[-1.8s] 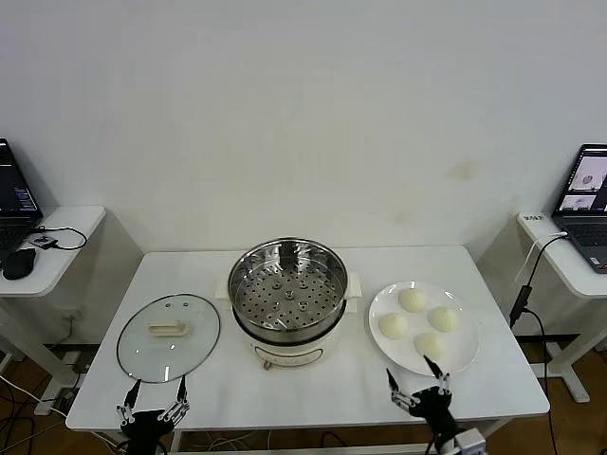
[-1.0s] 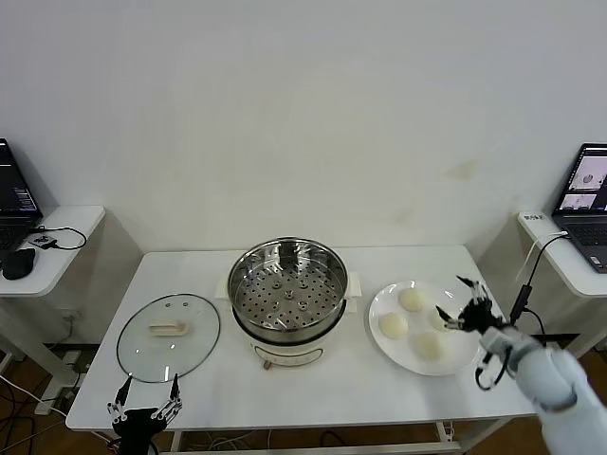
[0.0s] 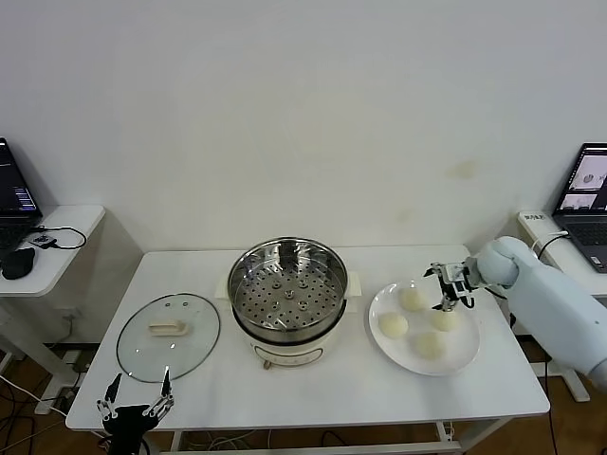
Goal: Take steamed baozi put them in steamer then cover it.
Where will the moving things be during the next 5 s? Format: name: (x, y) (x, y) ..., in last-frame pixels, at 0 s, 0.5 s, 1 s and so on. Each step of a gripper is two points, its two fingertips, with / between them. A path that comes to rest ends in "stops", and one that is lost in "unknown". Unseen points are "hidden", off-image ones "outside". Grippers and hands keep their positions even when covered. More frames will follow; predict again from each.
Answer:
white baozi: (413, 300) (413, 300) (411, 298) (408, 279) (389, 250) (334, 228) (291, 244) (287, 258) (285, 265) stops
robot's left gripper: (119, 373)/(165, 370) (115, 373)/(161, 369) (112, 372)/(159, 368) (112, 372)/(159, 368) (114, 365)/(161, 361) (111, 360)/(157, 357) (105, 359)/(153, 356) (105, 358)/(152, 354) (105, 358)/(153, 355) (101, 358)/(149, 354) (103, 353)/(151, 351)
robot's right gripper: (424, 280)/(431, 311) (415, 285)/(423, 314) (411, 287)/(417, 310) (413, 277)/(419, 298) (387, 232)/(394, 255) (315, 213)/(327, 236) (276, 247)/(295, 263) (273, 262)/(294, 273) (273, 258)/(301, 271) (280, 234)/(307, 256) (352, 225)/(369, 258)

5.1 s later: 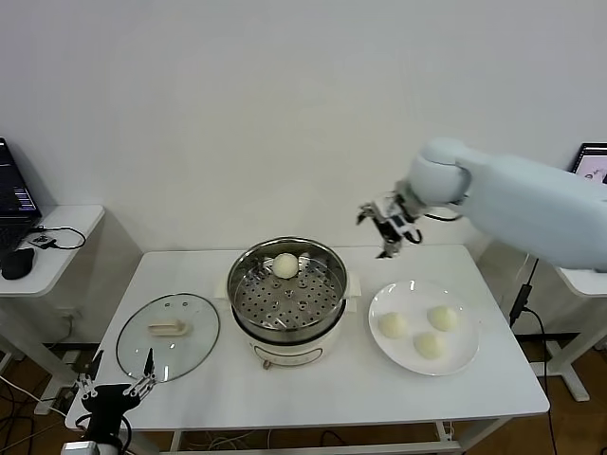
white baozi: (394, 325) (394, 325) (393, 325) (392, 324) (392, 323) (390, 309) (376, 265) (316, 245) (274, 271) (262, 283) (259, 288)
robot's left gripper: (101, 351)/(149, 349) (102, 348)/(150, 346) (93, 352)/(142, 349) (91, 353)/(140, 350) (93, 353)/(142, 350) (93, 351)/(142, 348) (97, 345)/(146, 343) (92, 343)/(141, 340) stops
robot's right gripper: (369, 231)/(385, 264) (410, 281)/(422, 314) (400, 302)/(411, 334) (392, 310)/(403, 338) (391, 317)/(399, 339) (394, 304)/(401, 324) (380, 245)/(386, 267) (309, 234)/(315, 258) (272, 265)/(275, 287) (261, 278)/(264, 300) (262, 268)/(265, 300)

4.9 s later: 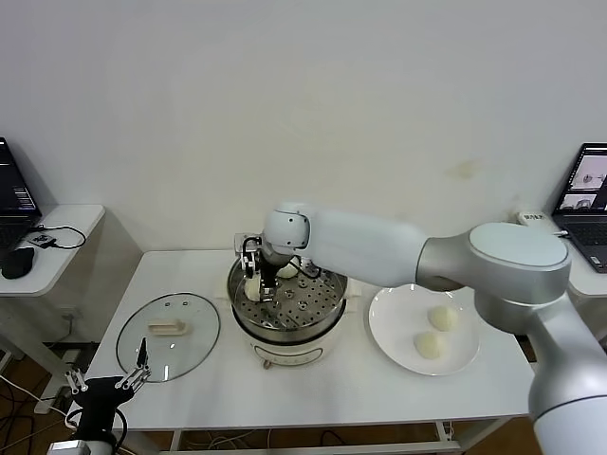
white baozi: (430, 345) (430, 345) (430, 345) (430, 345) (430, 345) (430, 345) (427, 336) (415, 292) (371, 259) (314, 266) (287, 292)
robot's right gripper: (259, 272)/(262, 303) (296, 244)/(305, 278) (386, 255)/(400, 289) (437, 296)/(452, 330) (438, 323)/(452, 356) (427, 332)/(439, 364) (427, 334)/(436, 360) (418, 295)/(426, 320) (374, 237)/(383, 263) (304, 255)/(318, 279) (274, 289)/(294, 309)

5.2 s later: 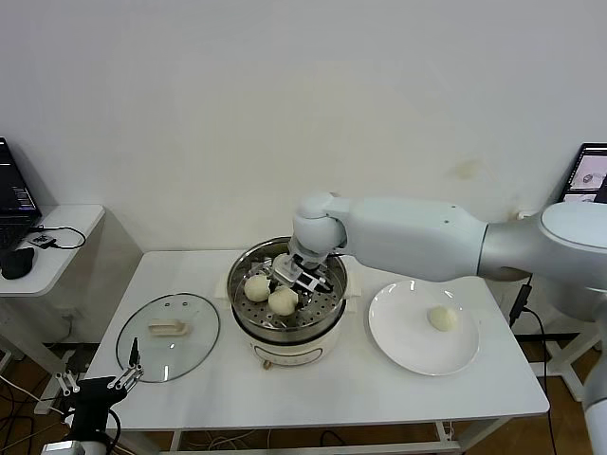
white baozi: (443, 318) (443, 318) (443, 318) (443, 318) (443, 318) (443, 318) (443, 318) (443, 318) (443, 318) (428, 293) (413, 269)
robot's left gripper: (80, 343)/(132, 338) (81, 345)/(133, 339) (80, 344)/(132, 338) (79, 339)/(131, 334) (90, 336)/(141, 333) (90, 337)/(140, 335) stops
robot's right gripper: (274, 296)/(296, 313) (272, 308)/(296, 323) (269, 293)/(300, 313) (304, 249)/(328, 277) (388, 249)/(404, 281) (427, 277)/(439, 309) (431, 298)/(442, 328) (440, 306)/(449, 337) (444, 306)/(451, 334) (442, 309)/(448, 331) (442, 295)/(448, 316)

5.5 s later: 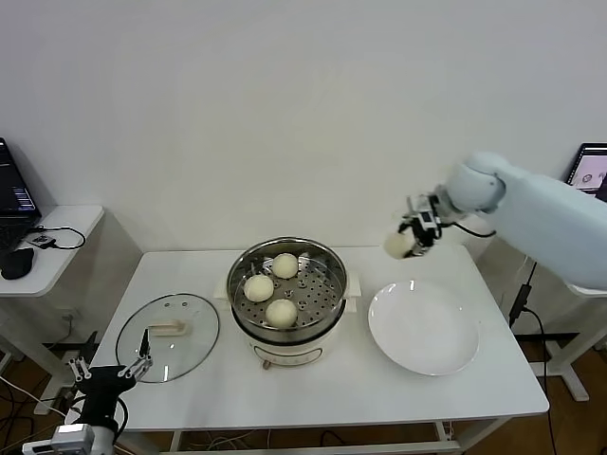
white baozi: (398, 245) (365, 258) (332, 272) (312, 281) stops
robot's left gripper: (93, 332)/(143, 330) (88, 333)/(139, 330) (85, 332)/(136, 328) (86, 332)/(137, 328) (85, 331)/(136, 328) (86, 331)/(137, 328) (96, 333)/(145, 331) (112, 320)/(151, 335) (146, 317)/(158, 340) (153, 304)/(158, 328) (155, 294)/(159, 318)
robot's right gripper: (405, 239)/(411, 262) (341, 237)/(343, 261) (313, 264)/(314, 287) (319, 272)/(319, 294) (318, 259)/(317, 292) (321, 235)/(312, 269) (360, 226)/(333, 251) (465, 263)/(427, 271) (516, 316)/(474, 317) (525, 340)/(483, 338) (523, 349)/(480, 346)

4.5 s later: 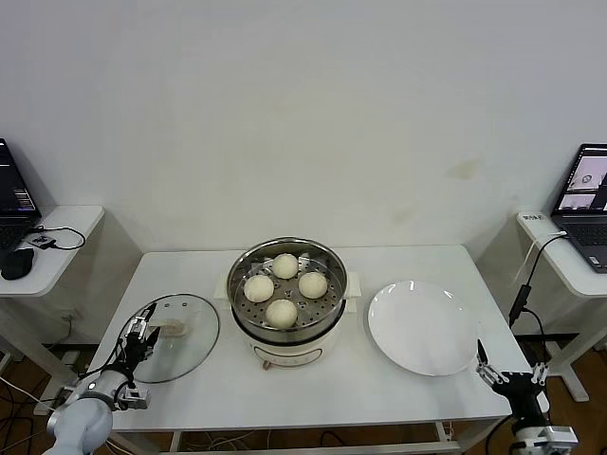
glass lid with cream handle: (168, 337) (168, 337) (166, 337) (156, 333) (137, 323) (137, 296) (183, 287) (228, 279) (267, 273) (282, 278) (288, 282)
robot's left gripper: (153, 304)/(158, 328) (155, 294)/(159, 318) (161, 293)/(164, 313) (158, 300)/(160, 306) (134, 294)/(135, 296) (118, 260)/(120, 263) (171, 245)/(173, 248) (221, 237)/(222, 239) (258, 235)/(258, 237) (278, 240)/(278, 242) (283, 244)/(284, 247)
robot's right gripper: (525, 340)/(483, 338) (523, 349)/(480, 346) (514, 353)/(472, 351) (510, 349)/(468, 348) (501, 342)/(460, 343) (495, 345)/(454, 348) (479, 349)/(439, 355) (471, 360)/(432, 366) (463, 367)/(425, 373) (455, 371)/(417, 378) (450, 373)/(413, 380)

